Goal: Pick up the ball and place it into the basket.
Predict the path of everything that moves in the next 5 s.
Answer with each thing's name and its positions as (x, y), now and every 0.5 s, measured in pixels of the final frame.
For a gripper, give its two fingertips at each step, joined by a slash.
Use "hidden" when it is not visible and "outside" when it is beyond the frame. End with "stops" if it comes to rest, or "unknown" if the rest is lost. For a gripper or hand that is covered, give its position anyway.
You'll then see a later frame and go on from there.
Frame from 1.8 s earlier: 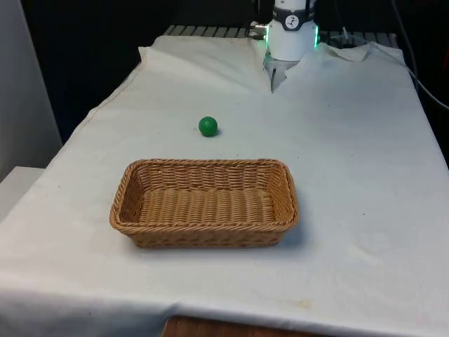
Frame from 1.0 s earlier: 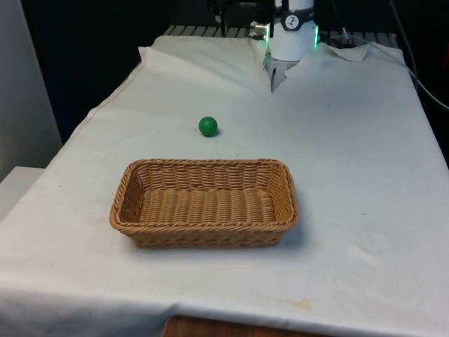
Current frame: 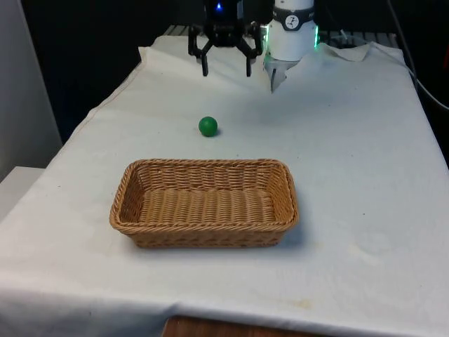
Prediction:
green ball: (208, 126) (208, 126) (208, 126) (208, 126) (208, 126) (209, 126) (210, 121) (213, 108) (213, 95) (210, 98) (208, 101)
black two-finger gripper: (206, 75)/(248, 76) (199, 90)/(241, 91) (193, 104)/(234, 107) (189, 117)/(230, 120) (191, 125)/(230, 127) (197, 130)/(225, 131) (199, 126)/(222, 127) (201, 114)/(225, 115) (200, 103)/(225, 103) (197, 105)/(223, 106) (193, 108)/(222, 109)

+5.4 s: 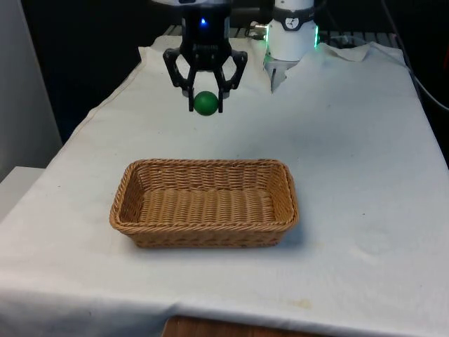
green ball: (206, 103) (215, 122) (219, 150) (224, 168) (240, 179) (248, 184) stops
black two-finger gripper: (191, 110)/(220, 112) (199, 130)/(230, 131) (203, 158)/(234, 158) (209, 178)/(239, 177) (201, 173)/(247, 173) (196, 164)/(251, 162) (196, 145)/(251, 145) (194, 129)/(248, 128) (192, 113)/(245, 112) (193, 90)/(245, 89) (190, 73)/(243, 74)

